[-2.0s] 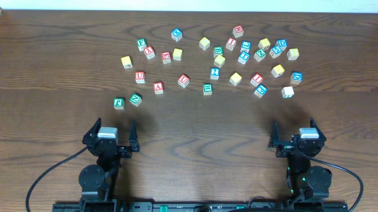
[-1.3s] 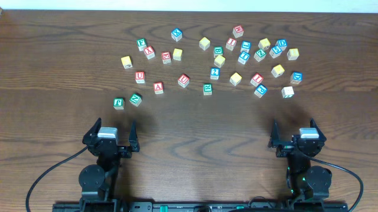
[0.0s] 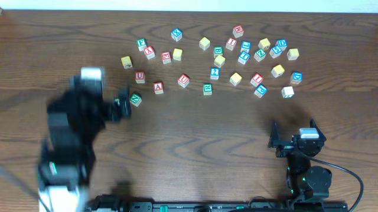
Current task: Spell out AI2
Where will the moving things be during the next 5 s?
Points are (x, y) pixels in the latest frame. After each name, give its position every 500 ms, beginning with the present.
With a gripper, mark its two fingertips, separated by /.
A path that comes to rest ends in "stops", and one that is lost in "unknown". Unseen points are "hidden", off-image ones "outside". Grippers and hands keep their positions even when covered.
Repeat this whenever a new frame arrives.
robot's left gripper: (91, 83)/(127, 86) (113, 64)/(143, 65) (131, 76)/(155, 71) (122, 65)/(149, 60) (137, 69)/(166, 69) (141, 77)/(168, 75) (147, 85)/(171, 83) (148, 87)/(171, 85) (150, 87)/(168, 86) (149, 86)/(168, 85) (149, 91)/(168, 90)

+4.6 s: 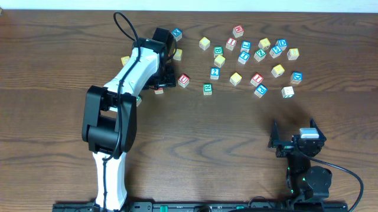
robot's left gripper: (149, 86)/(168, 85) (149, 91)/(168, 90) (153, 89)/(167, 87) (156, 88)/(163, 88) (157, 88)/(163, 88) (154, 84)/(161, 84) (150, 78)/(158, 77) (159, 111)/(167, 111) (167, 117)/(174, 116) (177, 120)/(184, 120) (177, 120)/(184, 120)

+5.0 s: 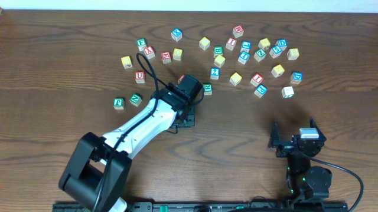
robot's left gripper: (177, 120)/(184, 120) (177, 122)/(184, 122) (177, 122)/(184, 122) (177, 122)/(184, 122) (177, 122)/(184, 121) (176, 125)/(182, 124) (176, 124)/(183, 124) (174, 124)/(185, 124) (174, 124)/(185, 124) (174, 124)/(186, 125) (174, 109)/(193, 110)

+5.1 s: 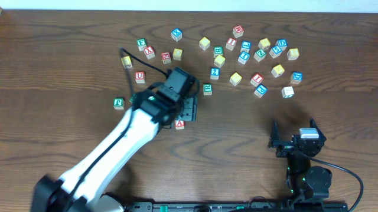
robot's left gripper: (170, 104)/(191, 106) (129, 94)/(161, 97) (124, 94)/(156, 95) (121, 91)/(154, 92) (121, 92)/(153, 93) (121, 92)/(154, 93) (123, 91)/(155, 92) stops
robot's right gripper: (275, 120)/(309, 119) (275, 120)/(309, 119) (274, 119)/(308, 117) (271, 103)/(305, 96) (256, 48)/(278, 46) (251, 68)/(275, 75) (252, 62)/(274, 75) (250, 67)/(269, 79) (254, 62)/(272, 73) (256, 66)/(272, 76) (252, 70)/(268, 80)

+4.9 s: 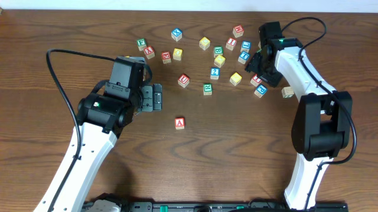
robot's right gripper: (252, 70)/(268, 80) (252, 69)/(268, 79) (248, 69)/(264, 78) (249, 72)/(265, 81) (249, 73)/(264, 80) (249, 73)/(264, 80) (250, 73)/(264, 80) (250, 74)/(264, 81) (252, 75)/(262, 80) stops

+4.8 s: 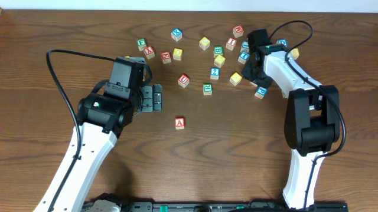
red letter I block: (256, 79) (255, 79) (255, 77) (256, 71) (254, 66) hidden hidden hidden hidden hidden hidden
robot's left gripper: (125, 91)/(156, 92) (125, 91)/(156, 92) (125, 91)/(156, 93) (125, 92)/(156, 93) (122, 91)/(153, 92) (108, 92)/(138, 89) (112, 93)/(142, 92) (102, 94)/(131, 90) stops
robot's right gripper: (252, 76)/(261, 81) (252, 74)/(260, 79) (253, 75)/(258, 78) (254, 76)/(259, 78) (252, 63)/(257, 64) (229, 60)/(235, 60) (212, 73)/(218, 72) (205, 89)/(211, 88) (200, 109)/(206, 108) (200, 114)/(205, 114) (195, 120)/(201, 119)

